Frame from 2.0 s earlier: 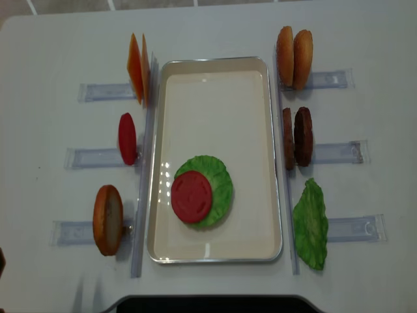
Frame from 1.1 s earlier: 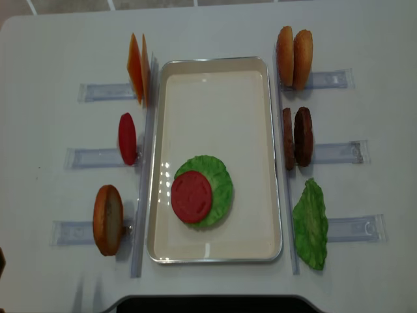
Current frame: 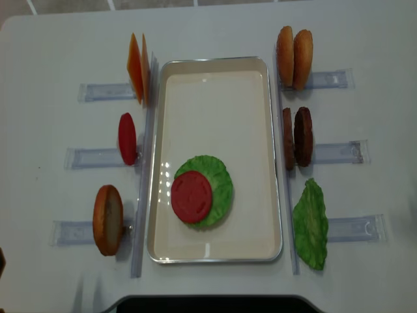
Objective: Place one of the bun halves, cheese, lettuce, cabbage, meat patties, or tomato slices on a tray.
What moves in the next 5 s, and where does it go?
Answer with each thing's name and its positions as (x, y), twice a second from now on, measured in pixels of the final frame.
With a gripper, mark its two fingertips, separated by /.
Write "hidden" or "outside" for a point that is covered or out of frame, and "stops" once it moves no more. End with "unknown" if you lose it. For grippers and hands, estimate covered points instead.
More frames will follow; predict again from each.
right black gripper: outside outside outside (334, 103)/(354, 102) (301, 120)/(323, 118) (291, 125)/(315, 123) (281, 130)/(307, 128) (273, 132)/(300, 130) (271, 129)/(298, 127) (272, 130)/(298, 128) (273, 140)/(296, 137)

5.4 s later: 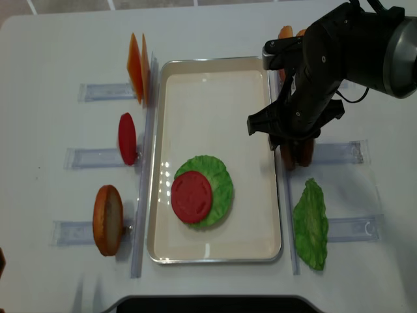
brown meat patty: (287, 140) (289, 138) (293, 138) (297, 122) (328, 128) (304, 207) (262, 223) (208, 208) (183, 221) (177, 212) (185, 190)
right black gripper: (273, 148)/(295, 144) (282, 144)/(292, 143) (288, 138)/(297, 137) (295, 121)/(304, 119) (327, 129)/(336, 126) (303, 210)/(311, 210) (263, 229)/(270, 231) (212, 212)/(218, 214) (188, 221)/(193, 223) (181, 211)/(186, 214) (189, 188)/(193, 192)

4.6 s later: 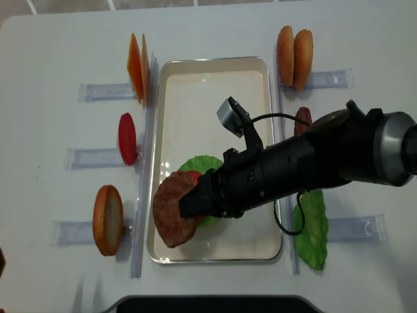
brown meat patty: (176, 209) (187, 187) (192, 187) (191, 184) (191, 182) (192, 183) (193, 184) (194, 185) (196, 186) (196, 183) (199, 183)
right black gripper: (180, 208)/(184, 211) (190, 185)/(194, 188) (195, 185)/(199, 188) (194, 182)/(198, 185) (194, 181)/(198, 184) (195, 182)/(199, 185) (196, 182)/(200, 185) (198, 183)/(202, 186) (197, 184)/(207, 186) (202, 175)/(215, 178) (240, 161)/(250, 176)

